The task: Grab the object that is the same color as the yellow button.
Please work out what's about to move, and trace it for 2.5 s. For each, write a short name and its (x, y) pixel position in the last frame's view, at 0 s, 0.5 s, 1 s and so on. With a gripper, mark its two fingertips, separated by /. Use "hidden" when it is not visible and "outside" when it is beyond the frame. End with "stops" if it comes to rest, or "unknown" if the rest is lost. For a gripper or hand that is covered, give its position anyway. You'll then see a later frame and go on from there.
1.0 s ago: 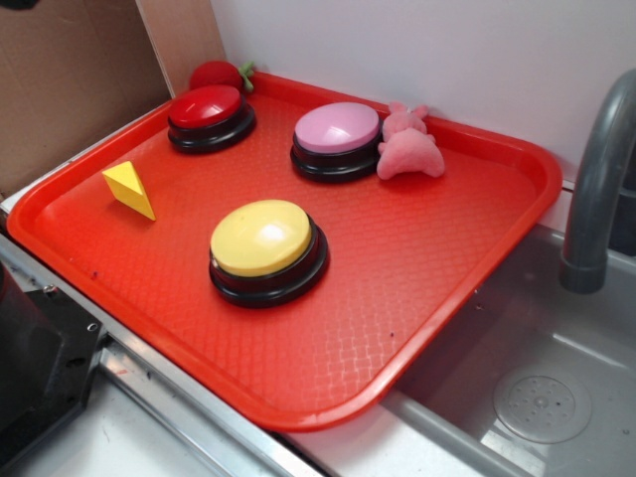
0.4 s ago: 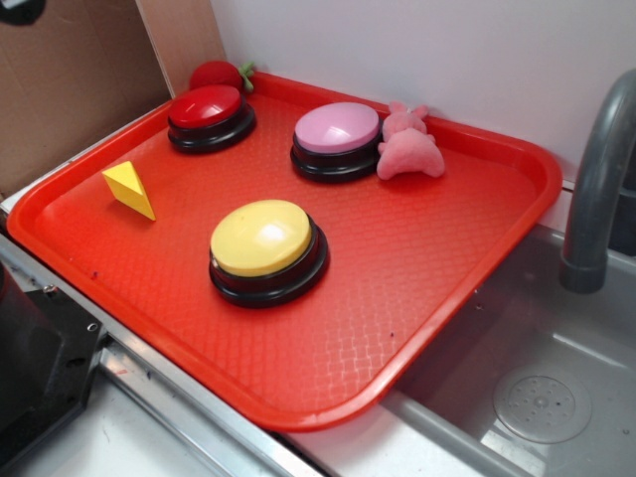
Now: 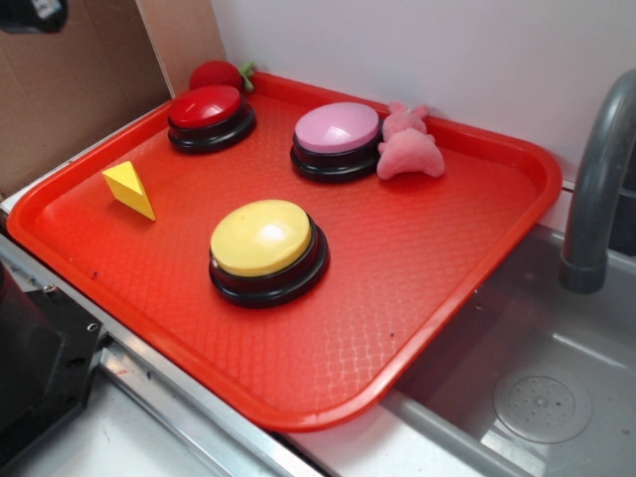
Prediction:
yellow triangular block: (129, 189) (129, 189) (129, 189) (130, 188) (137, 186) (143, 183)
robot's right gripper: outside/(36, 24) outside/(75, 48) (19, 133)/(98, 110) (97, 177)/(165, 153) (132, 208)/(195, 185) (137, 198)/(175, 185)

